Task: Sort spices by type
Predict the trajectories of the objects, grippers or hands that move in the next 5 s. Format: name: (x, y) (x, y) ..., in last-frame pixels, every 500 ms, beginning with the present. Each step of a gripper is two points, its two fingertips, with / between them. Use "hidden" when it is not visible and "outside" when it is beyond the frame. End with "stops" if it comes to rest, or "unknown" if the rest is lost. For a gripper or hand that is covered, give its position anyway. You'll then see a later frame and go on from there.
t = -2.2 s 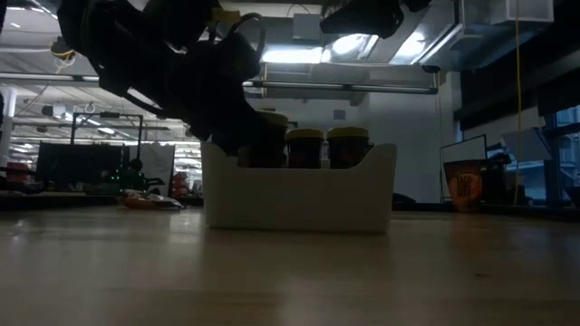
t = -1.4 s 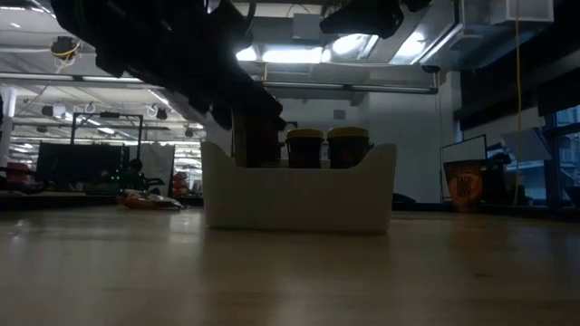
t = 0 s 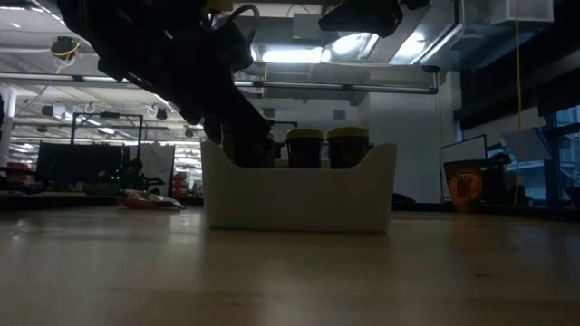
robot's left gripper: (272, 147)/(268, 134) (272, 148)/(268, 134) (278, 140)/(274, 127) (276, 105)/(272, 87) (239, 69)/(237, 57) (194, 122)/(198, 124) (180, 163)/(183, 172) (173, 184)/(172, 198) (177, 192)/(176, 207) (178, 196)/(178, 208) (172, 205)/(172, 206)

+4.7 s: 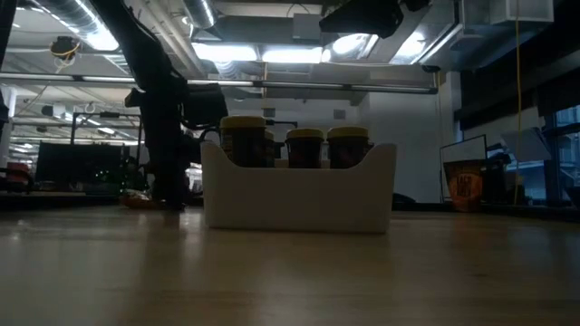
orange seasoning pouch: (150, 201) (144, 201) (137, 201) (125, 201) (117, 200) (122, 190) (131, 169) (113, 130) (52, 76) hidden hidden
robot's left gripper: (177, 201)/(177, 207) (172, 208)/(172, 208) (163, 213)/(163, 213) (151, 215)/(151, 215) (145, 190)/(145, 190) (150, 177)/(150, 177) (140, 125)/(140, 125) (115, 81)/(115, 81) (59, 20)/(59, 20) outside outside
robot's right gripper: outside/(321, 31) outside/(322, 33) (326, 0)/(322, 34) outside/(322, 34) (326, 0)/(322, 34) (326, 0)/(322, 34) (327, 2)/(323, 36) (329, 8)/(325, 40) stops

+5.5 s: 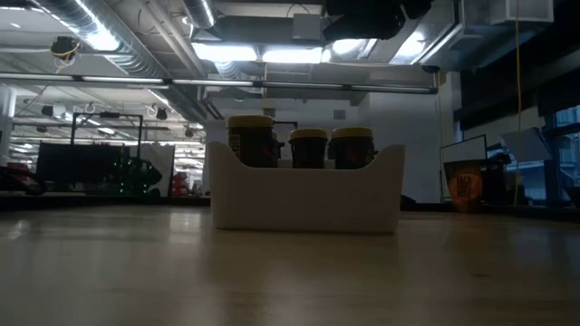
robot's left gripper: outside outside outside outside outside outside outside (185, 90)/(159, 88) (244, 78)/(220, 68) stops
robot's right gripper: (325, 14)/(325, 39) (325, 14)/(325, 39) (325, 14)/(325, 39) (325, 14)/(325, 39) (325, 14)/(325, 39) (324, 5)/(322, 34) outside/(326, 29) (406, 5)/(400, 29) (510, 20)/(505, 44) (572, 71)/(549, 82) outside/(575, 119)

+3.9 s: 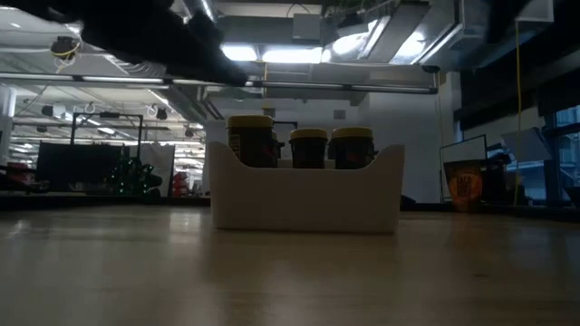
orange seasoning pouch: hidden hidden hidden hidden hidden hidden (545, 159) (508, 118) (471, 77) (390, 64) (349, 79)
robot's left gripper: (242, 84)/(220, 75) (245, 78)/(222, 65) (246, 78)/(223, 66) (246, 78)/(224, 66) (248, 76)/(226, 63) (248, 76)/(226, 63) (248, 76)/(227, 64) (255, 64)/(234, 50) (275, 47)/(263, 28) (293, 47)/(290, 19) (332, 57)/(340, 32)
robot's right gripper: (495, 21)/(490, 44) (568, 58)/(550, 73) outside/(564, 113) outside outside outside (555, 139)/(555, 139) (493, 94)/(493, 95) (514, 52)/(514, 52) (415, 67)/(415, 67) (383, 77)/(383, 77)

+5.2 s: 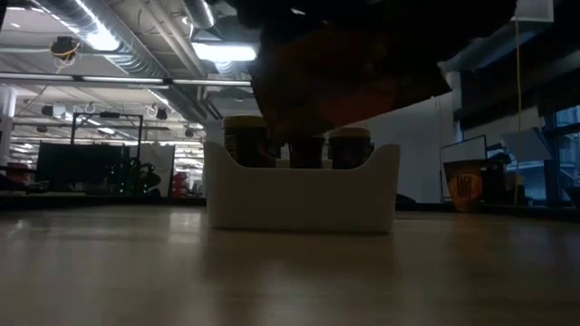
orange seasoning pouch: (345, 74) (337, 65) (328, 53) (272, 18) (177, 0) hidden hidden hidden (201, 0) (203, 0) (203, 16)
robot's left gripper: (361, 58)/(370, 27) (366, 74)/(372, 50) (372, 53)/(373, 51) (318, 32)/(318, 32) outside outside outside outside outside outside outside
robot's right gripper: (379, 75)/(378, 75) (373, 69)/(373, 69) (364, 53)/(362, 56) (402, 17)/(395, 30) outside/(333, 11) outside outside outside outside outside (207, 15)/(209, 20)

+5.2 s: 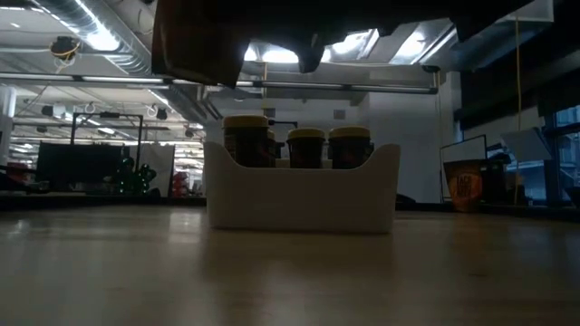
orange seasoning pouch: (201, 27) (203, 32) (203, 32) (204, 43) (45, 0) hidden hidden hidden hidden hidden hidden
robot's left gripper: outside outside (235, 11)/outside (218, 12)/(217, 11) outside outside outside outside outside outside outside
robot's right gripper: (207, 14)/(209, 19) (207, 19)/(209, 24) (207, 20)/(209, 24) (205, 12)/(212, 31) outside/(246, 21) (248, 20)/(247, 66) (237, 35)/(238, 75) stops

